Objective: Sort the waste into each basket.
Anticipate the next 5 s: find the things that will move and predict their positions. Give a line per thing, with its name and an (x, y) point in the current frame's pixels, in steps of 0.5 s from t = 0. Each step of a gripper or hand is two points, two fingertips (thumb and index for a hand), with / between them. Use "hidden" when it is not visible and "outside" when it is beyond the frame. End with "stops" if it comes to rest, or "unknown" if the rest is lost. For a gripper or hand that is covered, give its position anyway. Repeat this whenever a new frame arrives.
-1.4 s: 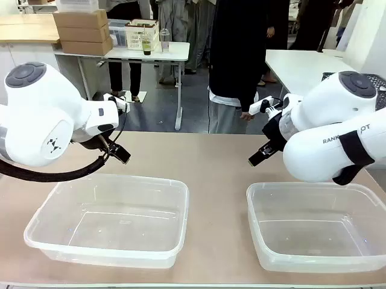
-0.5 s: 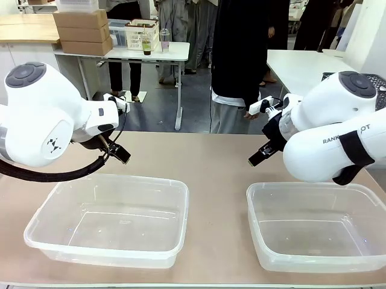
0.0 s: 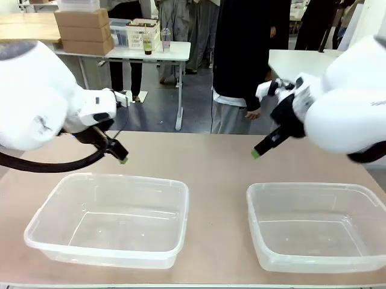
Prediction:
dark gray woven basket: hidden hidden hidden (353, 95) (343, 115) (334, 135) (328, 147) stops
crushed black Pepsi can: hidden hidden hidden (343, 83) (332, 103) (321, 122) (314, 134) hidden hidden hidden hidden
crushed red can: hidden hidden hidden (361, 96) (348, 117) (335, 137) (327, 149) (327, 148) (326, 150) hidden hidden
clear plastic bottle with blue cap: hidden hidden hidden (335, 80) (329, 97) (323, 114) hidden (345, 126) hidden hidden hidden
hand on the left: (260, 114)/(256, 119) (247, 114)/(243, 119) (234, 114)/(230, 119) (223, 116)/(220, 120) (223, 121)/(219, 126) (222, 127)/(218, 132) (266, 126)/(268, 132) (322, 132)/(323, 143) (312, 126)/(307, 135) outside outside
hand on the right: outside outside outside (336, 74)/(344, 73) (337, 83)/(345, 86) (339, 92)/(345, 100) (338, 109)/(340, 121) (344, 120)/(356, 128) (340, 128)/(354, 143) outside outside
robot's left gripper: (121, 159)/(100, 147) (75, 143)/(62, 132) (75, 133)/(67, 129) (17, 91)/(43, 115) (27, 85)/(50, 117) (22, 84)/(48, 115) outside/(17, 136) outside (3, 171)/(10, 176) (38, 168)/(17, 166) (29, 174)/(4, 166)
robot's right gripper: (277, 137)/(258, 149) (354, 96)/(328, 112) (336, 115)/(317, 117) (368, 132)/(372, 106) (371, 134)/(377, 104) (365, 136)/(368, 108) (307, 125)/(298, 102) (206, 167)/(176, 162) (207, 172)/(178, 168) (199, 210)/(158, 202) (208, 217)/(167, 207)

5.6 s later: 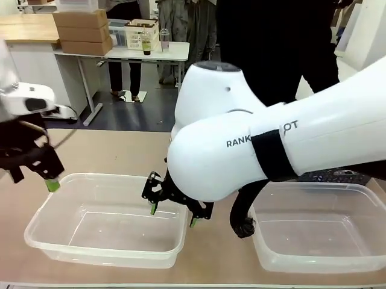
clear plastic bin: (110, 219) (110, 219) (110, 219) (110, 219) (111, 219) (113, 207) (119, 165) (148, 161) (178, 158) (201, 156) (204, 159)
hand on the left: outside outside outside outside outside (312, 131)/(308, 142) (325, 137)/(324, 153) (327, 138)/(326, 154) (328, 139)/(328, 156) (327, 138)/(327, 154) (318, 128)/(315, 140)
hand on the right: outside outside outside outside (315, 127)/(326, 138) (321, 125)/(332, 137) (324, 132)/(335, 148) (324, 131)/(337, 148) (325, 131)/(338, 148) (324, 129)/(338, 147) (318, 125)/(327, 141)
robot's left gripper: (51, 188)/(20, 179) (67, 206)/(33, 200) (68, 207)/(35, 201) (58, 208)/(52, 207) (58, 208)/(51, 207) (56, 198)/(54, 198) (57, 134)/(54, 134) (56, 142)/(53, 142) (90, 147)/(87, 148) (134, 148)/(132, 149) (140, 149)/(137, 149)
robot's right gripper: (190, 225)/(154, 211) (193, 237)/(158, 226) (195, 238)/(159, 226) (182, 230)/(175, 229) (188, 232)/(180, 230) (189, 221)/(187, 221) (197, 176)/(195, 176) (195, 177)/(193, 177) (234, 154)/(232, 154) (264, 156)/(262, 156) (267, 167)/(265, 167)

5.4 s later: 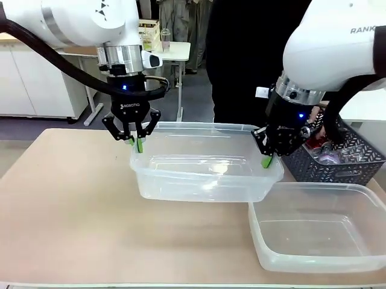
crushed black Pepsi can: (305, 132) (263, 109) (222, 86) (204, 152) (201, 160) (198, 160) (194, 161) (190, 161) stops
crushed red can: (315, 141) (313, 140) (311, 139) (315, 138) (276, 75) (260, 109) (244, 143) (227, 177) stops
crushed red can: (321, 143) (320, 143) (320, 143) (320, 143) (320, 142) (285, 133) (251, 123) (216, 114) (224, 158) stops
hand on the left: (311, 120)/(305, 129) (264, 96)/(257, 116) (218, 72)/(209, 102) (213, 125)/(192, 137) (272, 72)/(271, 84) (253, 82)/(250, 98) (235, 93)/(228, 112) (216, 103)/(206, 126) (223, 92)/(220, 105) (204, 98)/(204, 109) (171, 99)/(180, 116)
hand on the right: (314, 122)/(319, 136) (310, 126)/(321, 139) (307, 131)/(323, 143) (311, 132)/(323, 132) (283, 72)/(289, 81) outside outside outside (320, 101)/(326, 102) outside (261, 99)/(248, 116)

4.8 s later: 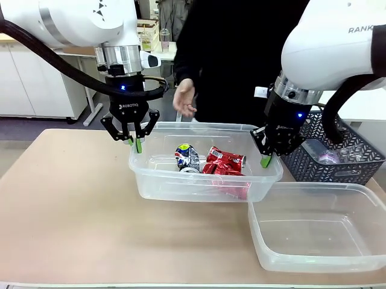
clear plastic bin: (205, 161) (204, 148) (202, 130) (202, 129) (202, 129) (202, 130) (202, 131) (200, 131) (198, 132) (195, 133) (186, 130)
crushed black Pepsi can: (188, 160) (188, 148) (187, 132) (185, 131) (186, 132) (185, 132) (186, 133) (185, 133) (183, 134) (181, 135) (173, 133)
crushed red can: (226, 179) (224, 165) (222, 146) (221, 144) (222, 144) (222, 145) (222, 146) (220, 147) (218, 147) (215, 147) (207, 144)
crushed red can: (226, 160) (224, 148) (220, 130) (219, 129) (220, 129) (220, 130) (221, 131) (220, 131) (218, 131) (215, 132) (207, 129)
hand on the left: (193, 101)/(195, 111) (166, 101)/(176, 121) (160, 103)/(171, 128) (160, 103)/(171, 127) (160, 103)/(172, 128) (160, 103)/(173, 128) (159, 103)/(173, 127) (158, 104)/(173, 127) (155, 105)/(171, 128) (152, 107)/(168, 129) (143, 105)/(158, 127)
hand on the right: outside (254, 101)/(243, 120) (245, 102)/(237, 126) (244, 102)/(236, 125) (245, 102)/(237, 125) (244, 102)/(237, 126) (243, 101)/(236, 127) (241, 101)/(235, 128) (238, 102)/(232, 128) (235, 102)/(229, 128) (227, 99)/(224, 126)
robot's left gripper: (138, 151)/(136, 151) (143, 143)/(140, 143) (146, 123)/(144, 123) (145, 122)/(143, 122) (145, 122)/(143, 123) (155, 119)/(131, 121) (159, 98)/(128, 101) (158, 104)/(126, 108) (159, 107)/(128, 111) (159, 106)/(128, 110) (147, 97)/(111, 107)
robot's right gripper: (266, 166)/(265, 165) (264, 154)/(262, 154) (253, 132)/(251, 132) (254, 130)/(253, 130) (254, 130)/(253, 130) (259, 129)/(249, 129) (273, 111)/(257, 108) (280, 113)/(252, 108) (279, 115)/(251, 110) (281, 113)/(253, 107) (383, 115)/(354, 109)

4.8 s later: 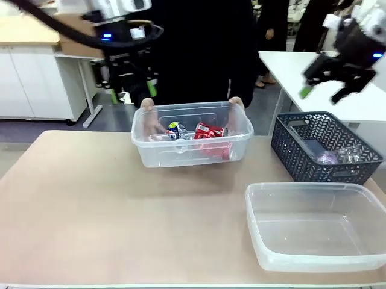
clear plastic bin: (192, 134) (177, 125) (128, 112) (72, 129) (65, 142) stops
crushed black Pepsi can: (179, 136) (166, 128) (131, 107) (90, 124) (85, 136) stops
crushed red can: (213, 146) (198, 140) (128, 125) (66, 142) (61, 155) stops
crushed red can: (211, 132) (200, 125) (145, 115) (82, 139) (84, 154) (84, 157) stops
clear plastic bottle with blue cap: (348, 155) (348, 155) (348, 155) (348, 155) (348, 155) (348, 155) (348, 155) (331, 157) (323, 154) (320, 154) (315, 153)
hand on the left: (148, 108)/(165, 130) (135, 101)/(149, 123) (99, 92)/(95, 98) (71, 98)/(74, 111) outside outside outside (340, 157)/(335, 163) (329, 144)/(333, 153) (320, 139)/(326, 149) (319, 138)/(317, 147)
hand on the right: (231, 101)/(227, 128) (222, 95)/(220, 125) (175, 96)/(169, 134) (162, 117)/(172, 123) outside outside (320, 137)/(341, 145) (312, 123)/(327, 133) (309, 111)/(322, 125) (321, 125)/(337, 131) (324, 131)/(344, 139)
robot's left gripper: (153, 94)/(120, 100) (174, 132)/(130, 140) (244, 193)/(195, 191) (249, 183)/(200, 185) (308, 239)/(261, 252) (300, 251)/(258, 264) (292, 226)/(254, 237) (280, 213)/(245, 219) (272, 217)/(243, 220) (265, 222)/(244, 223) (256, 223)/(253, 223)
robot's right gripper: (334, 104)/(306, 96) outside/(384, 140) outside outside outside/(384, 202) outside/(375, 212) outside/(377, 217) outside/(377, 228) outside/(384, 229) outside outside

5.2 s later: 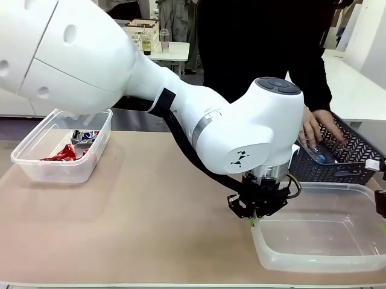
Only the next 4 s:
clear plastic bin: (323, 226) (321, 218) (291, 173) (277, 163) (265, 158) (236, 150) (203, 157) (193, 164) (193, 164)
clear plastic bottle with blue cap: (312, 152) (316, 154) (317, 154) (319, 154) (322, 155) (328, 155) stops
hand on the left: (320, 137)/(314, 147) (335, 139)/(327, 149) (318, 139)/(314, 152) (316, 134)/(313, 147) (315, 135)/(313, 150) (318, 137)/(316, 149) (318, 137)/(317, 148) (315, 135)/(316, 146) (312, 134)/(317, 144)
hand on the right: (323, 129)/(343, 143) (325, 123)/(336, 132) (311, 124)/(326, 138) (320, 122)/(332, 136) (317, 123)/(332, 138) (321, 129)/(336, 144) (322, 133)/(337, 148) (317, 132)/(337, 144) (312, 134)/(335, 145)
robot's left gripper: (255, 222)/(253, 222) (252, 211)/(250, 211) (213, 166)/(211, 167) (183, 154)/(181, 154) (189, 155)/(187, 155) (160, 130)/(159, 130) (127, 155)/(126, 155) (121, 163)/(120, 163) (122, 162)/(121, 162)
robot's right gripper: outside outside (372, 183)/(369, 182) (342, 170)/(340, 169) (347, 171)/(344, 171) (306, 161)/(304, 160) (274, 165)/(272, 164) (266, 168)/(264, 168) (267, 168)/(265, 167)

